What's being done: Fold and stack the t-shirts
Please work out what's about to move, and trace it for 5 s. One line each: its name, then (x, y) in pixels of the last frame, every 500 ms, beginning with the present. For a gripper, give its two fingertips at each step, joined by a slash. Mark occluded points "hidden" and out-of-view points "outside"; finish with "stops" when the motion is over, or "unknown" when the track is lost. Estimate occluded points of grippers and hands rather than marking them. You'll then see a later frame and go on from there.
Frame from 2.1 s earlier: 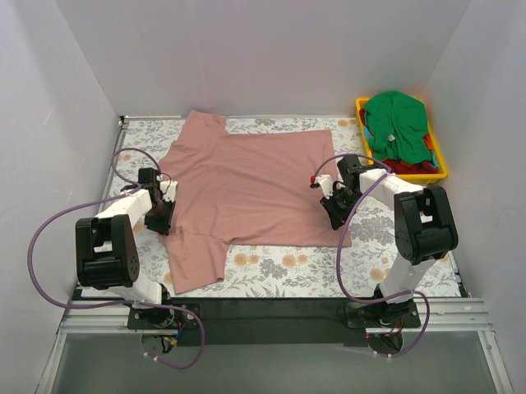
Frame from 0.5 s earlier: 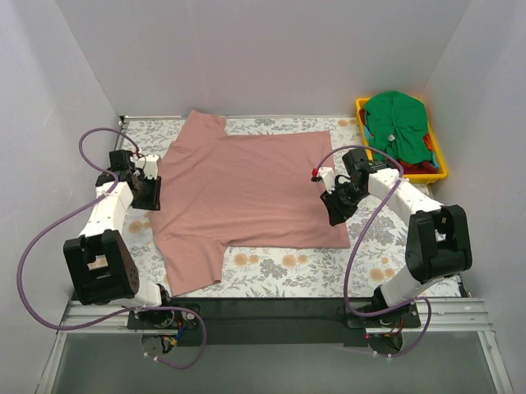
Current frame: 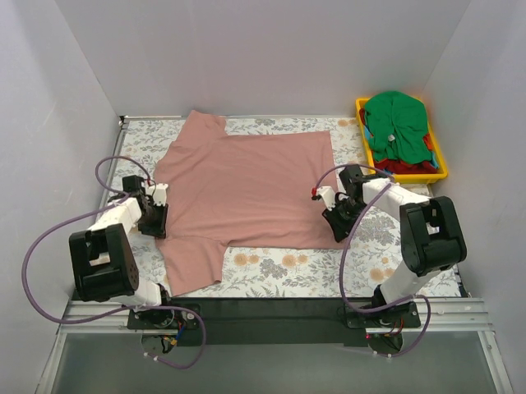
dusty pink t-shirt: (240, 195) (240, 204) (240, 204) (240, 204) (240, 204) (240, 204) (240, 204) (239, 202) (239, 207) (240, 216) (240, 218)
robot's left gripper: (160, 236)/(165, 236) (150, 189)/(165, 190) (162, 137)/(175, 136) (177, 135)/(192, 134) (183, 130)/(200, 132) (190, 127)/(195, 128) (188, 128)/(190, 129) (179, 114)/(181, 115) (177, 123)/(178, 123) (174, 154)/(175, 155) (177, 175)/(178, 175)
robot's right gripper: (338, 241)/(339, 239) (326, 197)/(333, 189) (322, 141)/(332, 136) (320, 136)/(332, 130) (318, 140)/(328, 135) (320, 138)/(320, 138) (323, 135)/(323, 135) (325, 131)/(325, 131) (329, 132)/(329, 132) (329, 152)/(329, 152) (330, 165)/(330, 165)

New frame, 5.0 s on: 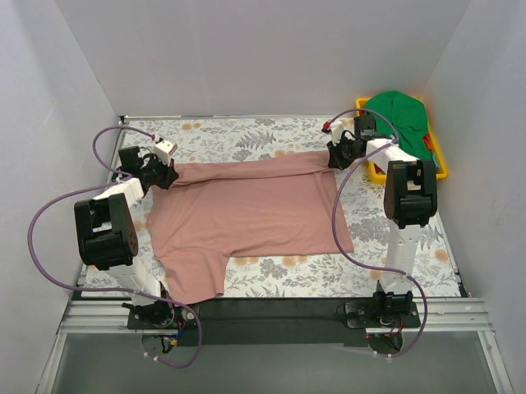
robot's left gripper: (177, 175)/(178, 175) (176, 177)/(178, 178) (167, 177)/(173, 181) (173, 167)/(183, 170) (186, 164)/(195, 166) (196, 168)/(197, 169) (203, 183)/(205, 185) (178, 182)/(186, 186) (181, 192)/(184, 193) (180, 206)/(186, 213) (205, 194)/(213, 202)
robot's right gripper: (330, 165)/(330, 165) (330, 168)/(330, 168) (328, 174)/(333, 168) (296, 150)/(301, 145) (285, 167)/(288, 164) (304, 166)/(308, 164) (311, 165)/(314, 163) (301, 165)/(304, 163) (271, 170)/(274, 167) (287, 175)/(290, 172) (293, 174)/(296, 172)

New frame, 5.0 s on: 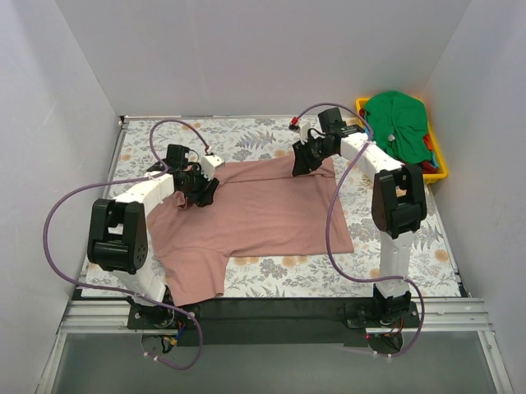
robot's left gripper: (205, 194)/(213, 202) (208, 201)/(209, 202) (211, 200)/(212, 201) (208, 197)/(215, 202) (158, 172)/(171, 171) (158, 180)/(171, 178) (210, 182)/(220, 186) (216, 183)/(225, 188) (218, 184)/(221, 186) (215, 182)/(217, 183) (214, 188)/(215, 189)
robot's right gripper: (293, 174)/(296, 172) (304, 175)/(307, 173) (307, 172)/(310, 170) (310, 170)/(313, 168) (329, 159)/(334, 156) (328, 172)/(334, 169) (330, 173)/(334, 171) (331, 173)/(334, 171) (332, 176)/(332, 176) (335, 171)/(335, 171) (337, 172)/(337, 172)

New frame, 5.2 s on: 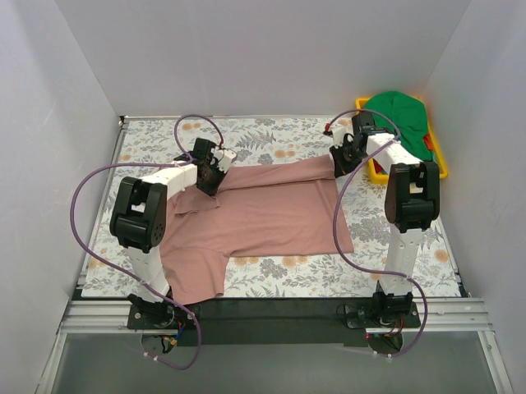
dusty pink t-shirt: (240, 220) (240, 220) (240, 215) (240, 202) (240, 197) (240, 196) (240, 195) (240, 195) (240, 195) (238, 195) (240, 189)
robot's left gripper: (213, 192)/(215, 194) (166, 165)/(175, 165) (165, 177)/(170, 176) (166, 160)/(169, 159) (153, 143)/(168, 140) (164, 215)/(175, 222) (161, 224)/(172, 233) (160, 222)/(171, 232) (163, 229)/(172, 240) (167, 245)/(168, 247) (162, 231)/(163, 232)
robot's right gripper: (337, 176)/(337, 176) (328, 151)/(331, 149) (316, 167)/(317, 166) (318, 155)/(321, 154) (322, 141)/(338, 131) (327, 211)/(333, 201) (331, 228)/(335, 219) (338, 234)/(340, 228) (340, 228)/(340, 228) (341, 228)/(341, 228) (349, 217)/(349, 217)

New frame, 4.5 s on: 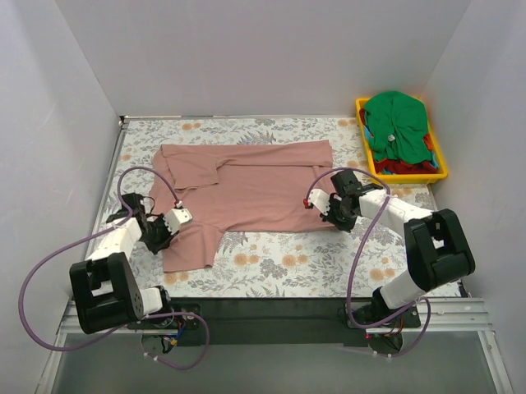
dusty pink t-shirt: (238, 195) (240, 189) (244, 181) (244, 179) (243, 178) (243, 178) (243, 178) (243, 178) (243, 178) (244, 179) (245, 182)
robot's left gripper: (167, 245)/(168, 247) (162, 231)/(163, 232) (161, 193)/(162, 194) (163, 187)/(164, 188) (158, 184)/(167, 188) (155, 210)/(165, 211) (155, 207)/(164, 210) (155, 208)/(164, 210) (158, 209)/(162, 210) (156, 204)/(157, 204) (154, 213)/(156, 213)
robot's right gripper: (341, 228)/(341, 228) (349, 217)/(349, 217) (346, 185)/(346, 185) (341, 178)/(341, 178) (340, 176)/(346, 165) (343, 195)/(349, 190) (338, 198)/(345, 195) (334, 192)/(341, 190) (337, 190)/(337, 190) (343, 190)/(343, 190) (348, 201)/(348, 201)

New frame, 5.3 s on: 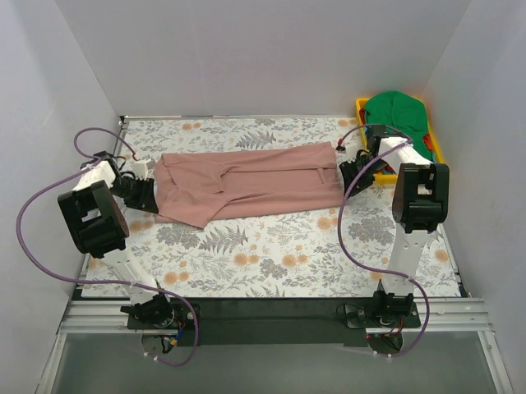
dusty pink t-shirt: (245, 184) (245, 184) (245, 184) (245, 184) (245, 184) (245, 182) (245, 182) (245, 183) (247, 192) stops
robot's left gripper: (153, 211)/(158, 212) (163, 184)/(174, 186) (172, 184)/(187, 187) (179, 187)/(184, 188) (181, 187)/(182, 188) (180, 179)/(181, 180) (170, 178)/(180, 179) (162, 209)/(170, 209) (167, 228)/(171, 228) (161, 211)/(171, 211) (166, 219)/(176, 216)
robot's right gripper: (345, 197)/(351, 195) (333, 176)/(339, 170) (322, 186)/(327, 178) (326, 188)/(328, 185) (327, 185)/(327, 185) (330, 181)/(330, 181) (330, 182)/(335, 174) (331, 203)/(336, 198) (339, 213)/(342, 208) (287, 192)/(293, 185) (221, 238)/(229, 234)

